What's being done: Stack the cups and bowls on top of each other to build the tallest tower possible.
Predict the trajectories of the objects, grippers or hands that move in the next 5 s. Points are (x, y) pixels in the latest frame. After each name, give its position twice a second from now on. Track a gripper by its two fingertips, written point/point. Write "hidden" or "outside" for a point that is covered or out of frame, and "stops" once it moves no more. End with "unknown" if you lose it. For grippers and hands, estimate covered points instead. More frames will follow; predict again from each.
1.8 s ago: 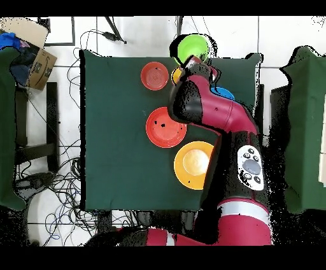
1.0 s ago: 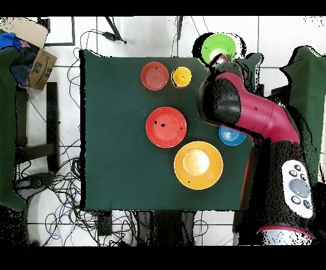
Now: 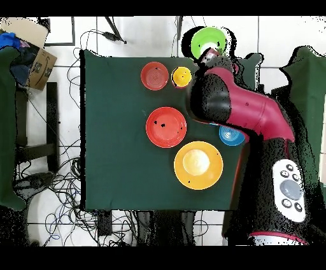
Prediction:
green bowl: (208, 44) (185, 42) (185, 43) (189, 42) (191, 42) (188, 43) (182, 45) (180, 49) (179, 53) (180, 53) (182, 55)
gripper: (221, 49)/(221, 49) (199, 46)/(199, 46) (197, 47)/(197, 47) (202, 46)/(202, 46) (205, 44)/(205, 44) (201, 47)/(201, 47) (194, 48)/(194, 48) (191, 53)/(191, 53) (191, 58)/(191, 58) (192, 57)/(192, 57) (195, 59)/(195, 59)

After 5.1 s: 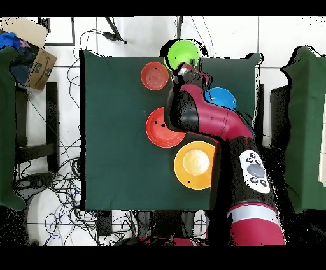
green bowl: (183, 56) (183, 54) (182, 54) (181, 54) (180, 52) (178, 51) (177, 56) (181, 63) (181, 66) (181, 67) (179, 70)
gripper: (195, 59)/(195, 59) (195, 57)/(195, 57) (194, 58)/(194, 58) (193, 58)/(193, 58) (192, 57)/(192, 57) (189, 53)/(189, 53) (188, 59)/(188, 59) (192, 66)/(192, 66) (192, 69)/(192, 69) (191, 70)/(191, 70) (189, 74)/(189, 74)

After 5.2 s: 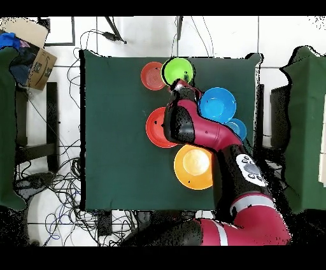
green bowl: (178, 72) (177, 74) (177, 74) (179, 74) (184, 75) (188, 75) (187, 73) (185, 73) (183, 73) (181, 74) (178, 75)
gripper: (188, 76)/(188, 76) (187, 78)/(187, 78) (187, 78)/(187, 78) (189, 78)/(189, 78) (195, 79)/(195, 79) (199, 78)/(199, 78) (197, 77)/(197, 77) (194, 77)/(194, 77) (194, 76)/(194, 76) (191, 76)/(191, 76) (188, 78)/(188, 78)

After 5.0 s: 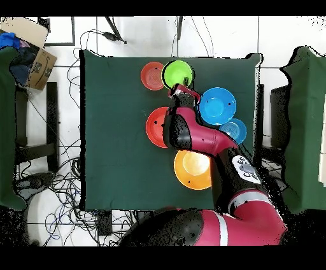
gripper: (188, 78)/(188, 78) (189, 78)/(189, 78) (190, 78)/(190, 78) (192, 78)/(192, 78) (192, 77)/(192, 77) (191, 76)/(194, 78) (188, 74)/(197, 80) (190, 71)/(199, 76) (201, 58)/(210, 64) (202, 56)/(212, 62) (198, 60)/(207, 66)

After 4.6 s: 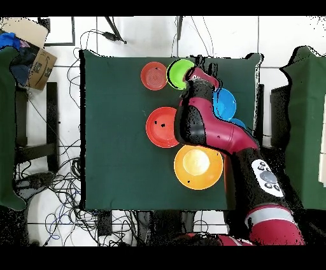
gripper: (202, 56)/(211, 62) (198, 61)/(207, 68) (207, 69)/(215, 76) (211, 73)/(218, 80) (204, 80)/(212, 87) (201, 91)/(209, 98) (204, 99)/(212, 106) (208, 98)/(216, 106) (213, 101)/(221, 108) (218, 104)/(225, 111) (220, 116)/(227, 123)

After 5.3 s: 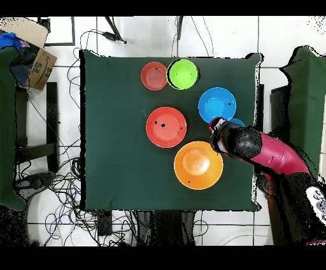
gripper: (216, 123)/(224, 129) (211, 132)/(219, 138) (220, 139)/(228, 145) (238, 150)/(245, 156) (233, 153)/(240, 159) (224, 150)/(231, 155) (218, 147)/(226, 152) (221, 146)/(228, 151) (225, 146)/(232, 151) (227, 145)/(233, 150) (229, 144)/(236, 149)

